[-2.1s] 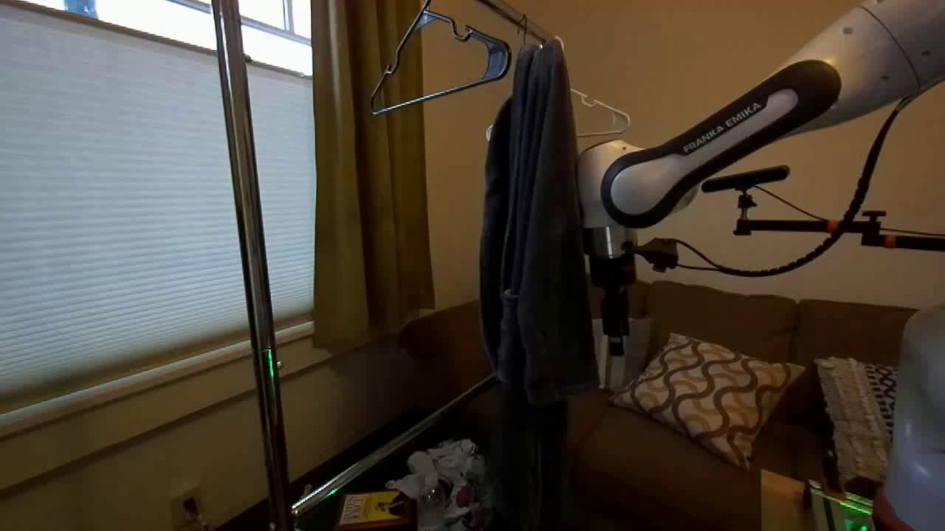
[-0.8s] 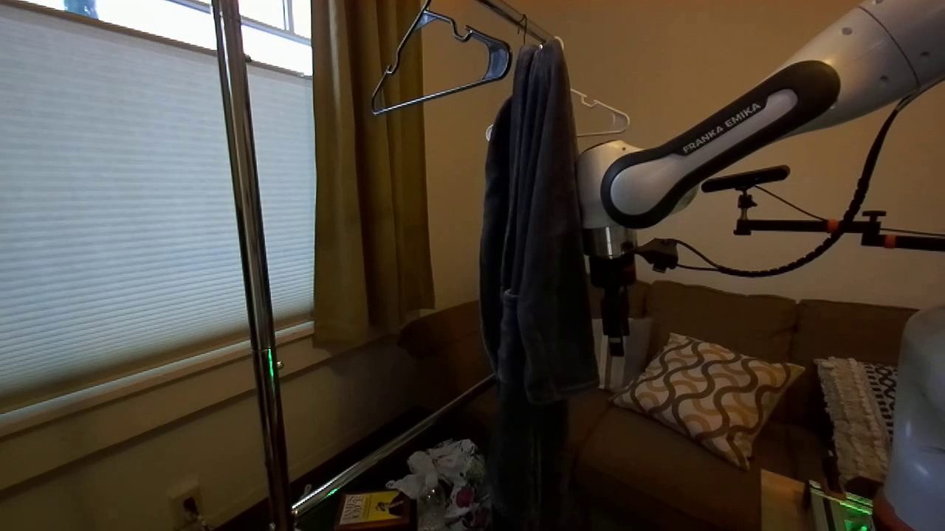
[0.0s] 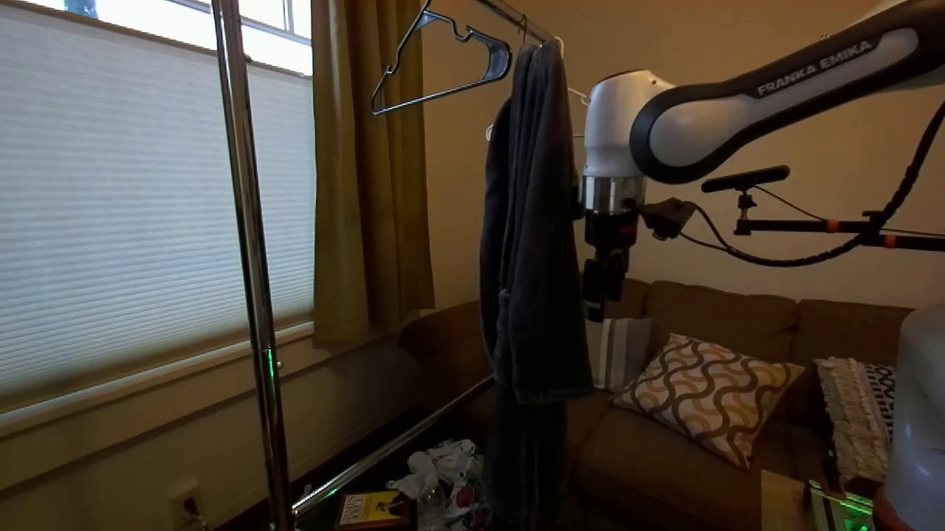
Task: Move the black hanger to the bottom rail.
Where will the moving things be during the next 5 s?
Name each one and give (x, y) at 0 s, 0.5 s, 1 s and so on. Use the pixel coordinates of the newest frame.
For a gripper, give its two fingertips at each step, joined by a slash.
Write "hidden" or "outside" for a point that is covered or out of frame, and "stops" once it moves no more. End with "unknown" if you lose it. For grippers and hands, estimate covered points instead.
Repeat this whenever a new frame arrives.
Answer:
black hanger: (439, 60) (439, 60) (439, 60) (439, 60) (439, 60) (439, 60) (439, 60) (439, 60) (440, 60) (443, 57) (451, 46)
gripper: (613, 300)/(597, 320) (612, 265)/(598, 284) (612, 265)/(598, 285) (606, 272)/(592, 290) (566, 219)/(542, 227) (527, 124)/(495, 114) (505, 73)/(465, 49) (507, 71)/(471, 55) (493, 64)/(484, 60) (493, 61)/(490, 59) (496, 38)/(493, 37)

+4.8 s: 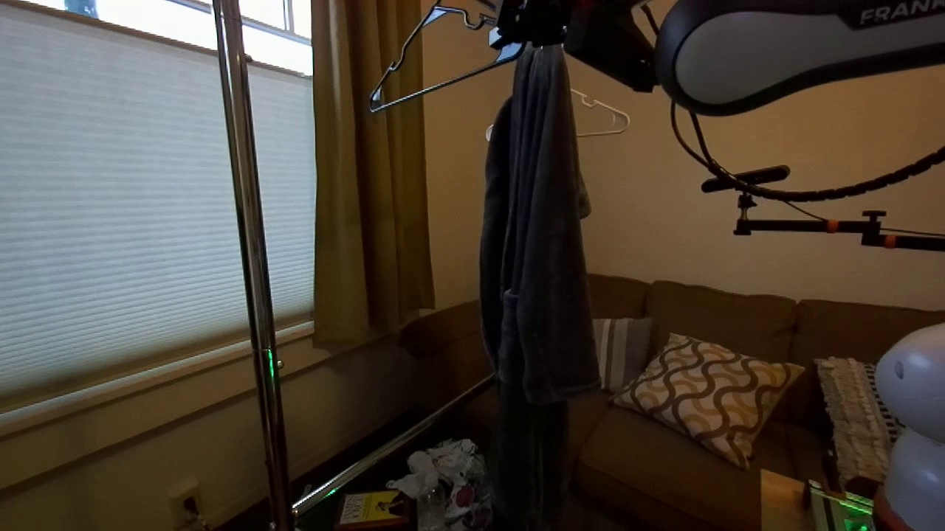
black hanger: (444, 50) (461, 39) (483, 47) (475, 95) (461, 168) (450, 232) (440, 293) (456, 327) (485, 369) (474, 397) (457, 423)
gripper: (494, 44)/(491, 42) (505, 35)/(503, 34) (525, 42)/(522, 41) (513, 94)/(511, 93) (500, 165)/(497, 164) (501, 215)/(499, 214) (505, 240)/(503, 240) (538, 250)/(537, 249) (556, 276)/(555, 276) (559, 337)/(558, 337) (539, 348)/(538, 349)

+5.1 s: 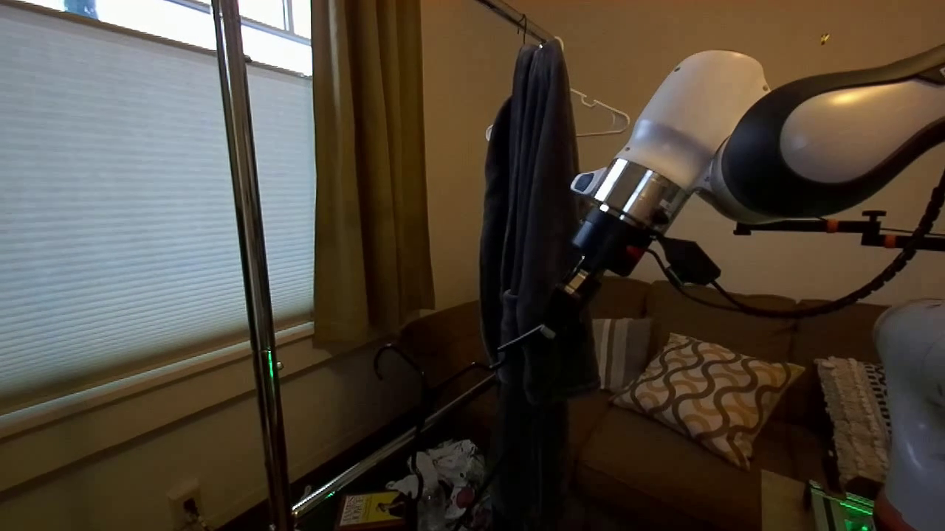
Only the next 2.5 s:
black hanger: (455, 426) (424, 484) (398, 491) (397, 508) (342, 501) (278, 473)
gripper: (539, 351)/(538, 352) (512, 418)/(511, 420) (478, 450)/(477, 453) (461, 453)/(460, 455) (456, 432)/(439, 447) unknown

